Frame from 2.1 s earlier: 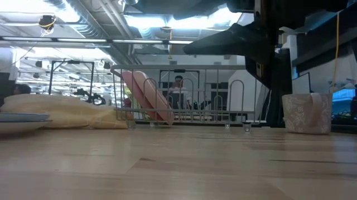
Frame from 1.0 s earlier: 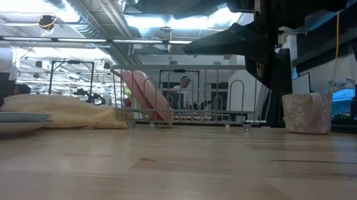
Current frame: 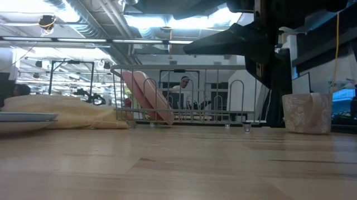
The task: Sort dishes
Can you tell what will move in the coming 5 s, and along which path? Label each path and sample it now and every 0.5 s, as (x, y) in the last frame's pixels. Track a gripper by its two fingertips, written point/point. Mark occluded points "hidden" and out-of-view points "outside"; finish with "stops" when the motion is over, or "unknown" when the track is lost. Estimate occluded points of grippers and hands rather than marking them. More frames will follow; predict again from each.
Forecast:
floral patterned plate: (13, 117) (13, 117) (13, 117) (13, 117) (12, 115) (11, 108) (13, 116) stops
white plate with blue pattern: (11, 126) (11, 126) (11, 126) (11, 126) (10, 124) (8, 119) (13, 123) stops
yellow towel: (64, 113) (64, 113) (64, 113) (64, 113) (64, 113) (64, 113) (68, 113) (71, 113) stops
robot's right gripper: (173, 22)/(183, 52) (173, 22)/(183, 52) (173, 22)/(183, 52) (173, 22)/(183, 52) (173, 22)/(183, 52) (173, 22)/(183, 52) (173, 22)/(183, 52) (173, 22)/(183, 52) outside/(145, 4) (95, 7)/(108, 31) (107, 19)/(119, 39)

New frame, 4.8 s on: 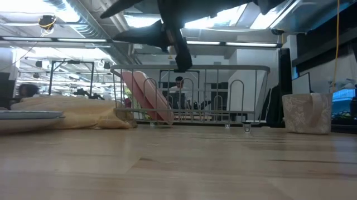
floral patterned plate: (15, 116) (15, 116) (15, 115) (16, 115) (18, 112) (19, 112) (19, 112) (19, 112) (19, 111) (20, 110) (21, 108)
robot's right gripper: (103, 19)/(115, 39) (78, 6)/(90, 28) (45, 16)/(61, 36) (54, 26)/(68, 43) (65, 49)/(79, 63) (71, 67)/(84, 80) (67, 66)/(80, 81) (57, 77)/(68, 94) (72, 88)/(81, 102) (71, 92)/(80, 106) (40, 96)/(49, 111)

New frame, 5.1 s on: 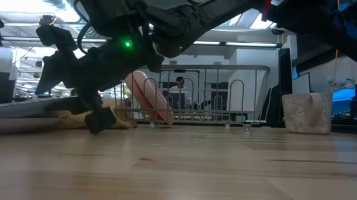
floral patterned plate: (21, 107) (20, 102) (20, 99) (22, 95) (26, 86) (37, 62) (74, 31) (136, 9) (170, 30) (185, 62) (186, 70)
robot's right gripper: (41, 98)/(50, 113) (51, 104)/(52, 105) (51, 99)/(52, 100) (57, 88)/(58, 89) (58, 86)/(59, 87) (76, 50)/(77, 51) (107, 14)/(108, 15) outside (190, 15)/(191, 16) (203, 40)/(204, 40) (201, 50)/(202, 50)

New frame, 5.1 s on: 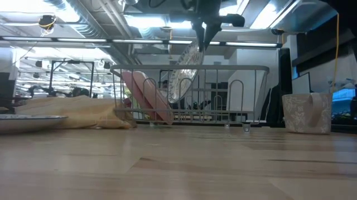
floral patterned plate: (186, 71) (176, 74) (173, 74) (173, 73) (173, 73) (173, 73) (173, 73) (173, 73) (174, 71) (175, 69) (179, 67)
wire dish rack: (189, 96) (175, 96) (172, 96) (172, 96) (172, 96) (172, 96) (172, 96) (174, 96) (182, 97) stops
pink plate: (152, 98) (140, 97) (138, 97) (138, 97) (138, 97) (138, 97) (138, 97) (140, 97) (145, 96) stops
pink plate: (142, 96) (129, 96) (128, 96) (128, 96) (128, 96) (128, 96) (128, 96) (129, 95) (136, 95) stops
robot's left gripper: outside outside (85, 20)/(87, 23) (78, 24)/(83, 20) (87, 29)/(93, 22) (106, 64)/(113, 59) (96, 72)/(103, 68) (97, 81)/(104, 79) (113, 88)/(120, 85) stops
robot's right gripper: (201, 51)/(202, 51) (194, 53)/(195, 53) (192, 53)/(193, 53) (192, 53)/(193, 53) (192, 53)/(193, 53) (192, 53)/(193, 53) (192, 53)/(193, 53) (192, 53)/(193, 53) (191, 52)/(192, 52) (195, 50)/(195, 50) (199, 40)/(200, 40)

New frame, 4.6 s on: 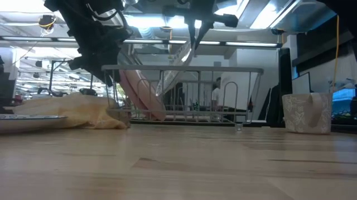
floral patterned plate: (175, 69) (180, 66) (184, 65) (184, 68) (186, 67) (189, 62) (191, 57) (191, 58) stops
wire dish rack: (182, 97) (182, 97) (182, 96) (184, 95) (184, 94) (184, 94) (184, 94) (185, 91) stops
robot's left gripper: (111, 89)/(118, 86) (112, 89)/(118, 86) (111, 86)/(118, 82) (112, 85)/(119, 81) (112, 85)/(119, 81) (112, 85)/(118, 81) (112, 85)/(118, 81) (112, 75)/(117, 70) (109, 77)/(115, 72) (108, 88)/(113, 84) (110, 70)/(115, 65)
robot's right gripper: (194, 48)/(195, 48) (200, 41)/(201, 41) (201, 43)/(202, 43) (201, 46)/(202, 46) (202, 49)/(203, 49) (207, 36)/(208, 36) stops

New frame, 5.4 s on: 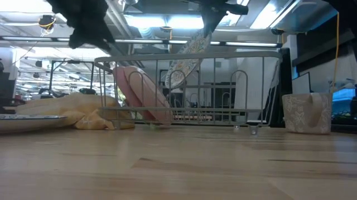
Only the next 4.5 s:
floral patterned plate: (188, 59) (175, 53) (161, 45) (153, 40) (150, 36) (145, 27) (143, 20) (143, 20) (143, 19) (137, 11)
robot's left gripper: (111, 51)/(114, 44) (135, 15)/(134, 6) (145, 20)/(143, 18) (141, 12)/(138, 12) (140, 28)/(138, 33) (136, 37)/(137, 45) (135, 32)/(137, 40) (133, 30)/(133, 32) (131, 27)/(132, 29) (130, 18)/(130, 20)
robot's right gripper: (206, 38)/(207, 38) (202, 37)/(203, 37) (181, 29)/(182, 29) (181, 28)/(182, 28) (179, 24)/(180, 25) (174, 17)/(175, 18) (169, 10)/(171, 11) (169, 6)/(176, 12) (170, 18)/(178, 24) (187, 7)/(194, 12)

